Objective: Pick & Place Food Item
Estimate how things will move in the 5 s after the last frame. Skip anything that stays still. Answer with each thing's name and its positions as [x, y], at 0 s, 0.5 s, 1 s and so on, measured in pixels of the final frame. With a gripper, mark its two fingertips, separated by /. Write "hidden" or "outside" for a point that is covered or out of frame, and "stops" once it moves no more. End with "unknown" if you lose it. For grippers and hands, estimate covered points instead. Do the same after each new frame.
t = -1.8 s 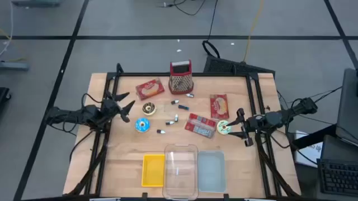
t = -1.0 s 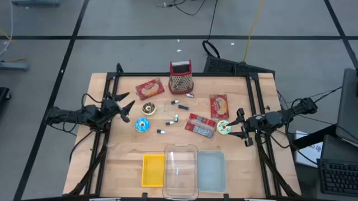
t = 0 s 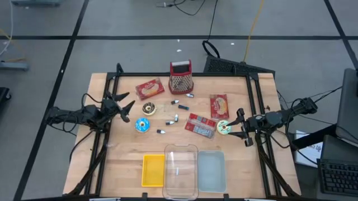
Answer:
robot's right gripper: [227, 134]/[225, 127] [227, 134]/[225, 127] [227, 134]/[225, 127] [231, 130]/[229, 123] [234, 125]/[232, 119] [228, 128]/[225, 122] [218, 134]/[218, 123] [223, 125]/[227, 116] [224, 127]/[230, 118] [225, 127]/[232, 121] [222, 128]/[227, 122]

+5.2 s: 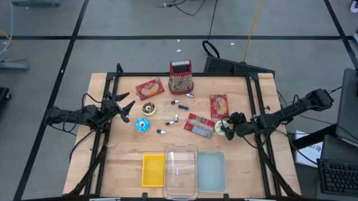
pale green iced donut: [222, 128] [223, 128] [221, 129] [218, 128] [217, 132] [215, 133] [211, 131] [208, 123] [207, 121] [205, 121] [203, 122]
robot's left gripper: [130, 94]/[135, 101] [130, 93]/[135, 101] [130, 93]/[135, 101] [130, 93]/[135, 101] [131, 94]/[133, 99] [149, 109]/[148, 116] [177, 113]/[179, 121] [198, 117]/[201, 126] [203, 117]/[205, 126] stops
robot's right gripper: [221, 129]/[227, 123] [222, 129]/[225, 125] [221, 127]/[222, 124] [218, 126]/[218, 122] [219, 133]/[218, 129] [214, 132]/[213, 128] [210, 134]/[209, 130] [208, 121]/[209, 116] [206, 121]/[207, 117] [204, 122]/[205, 118] [202, 124]/[203, 120]

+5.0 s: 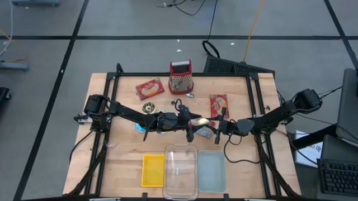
pale green iced donut: [203, 122] [203, 122] [195, 128] [174, 145] [153, 164] [153, 170] [155, 170] [154, 175] stops
robot's left gripper: [201, 116]/[204, 124] [202, 119]/[203, 122] [197, 119]/[198, 120] [173, 147]/[173, 149] [153, 160]/[153, 161] [156, 167]/[156, 169] [158, 165]/[158, 169] [158, 161]/[158, 169] [156, 142]/[157, 151] [148, 113]/[153, 118] [136, 120]/[142, 121]
robot's right gripper: [202, 124]/[203, 120] [202, 125]/[203, 120] [209, 129]/[210, 119] [220, 132]/[219, 122] stops

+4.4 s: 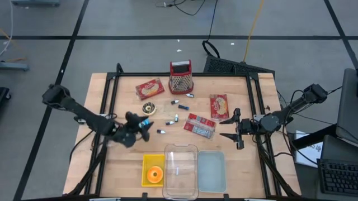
blue iced donut: [142, 125] [142, 125] [142, 125] [142, 125] [144, 125] [146, 123] [147, 120] [148, 131] [149, 152] [151, 169] [152, 172]
robot's left gripper: [149, 116]/[154, 121] [138, 119]/[144, 120] [135, 123]/[141, 125] [136, 123]/[142, 125] [138, 124]/[140, 124] [145, 122]/[146, 122] [144, 116]/[145, 117] [153, 124]/[153, 125] [153, 142]/[153, 144] [152, 167]/[151, 168] [154, 168]/[154, 169]

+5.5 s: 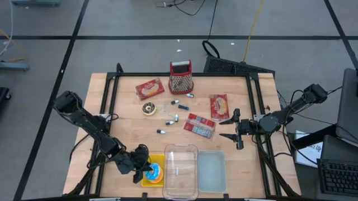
robot's left gripper: [153, 168]/[153, 170] [153, 169]/[153, 170] [153, 169]/[153, 170] [154, 170]/[154, 171] [154, 168]/[154, 173] [154, 168]/[154, 176] [157, 165]/[157, 171] [164, 152]/[162, 160] [170, 123]/[170, 130] [166, 106]/[169, 112] [149, 105]/[154, 107]
robot's right gripper: [220, 134]/[219, 124] [220, 133]/[219, 124] [220, 133]/[219, 124] [220, 133]/[219, 124] [220, 133]/[219, 124] [220, 133]/[219, 124] [220, 134]/[219, 124] [220, 134]/[219, 124] [218, 128]/[218, 119] [214, 114]/[215, 106] [214, 106]/[216, 99]

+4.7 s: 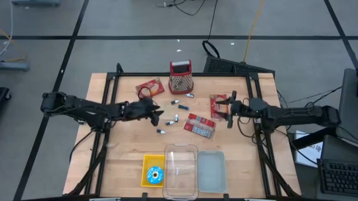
robot's left gripper: [160, 107]/[163, 111] [145, 103]/[150, 105] [141, 103]/[146, 105] [142, 102]/[147, 103] [143, 104]/[148, 106] [139, 104]/[147, 106] [139, 105]/[148, 107] [144, 104]/[150, 106] [145, 105]/[149, 105] [146, 105]/[148, 105] [150, 104]/[151, 104]

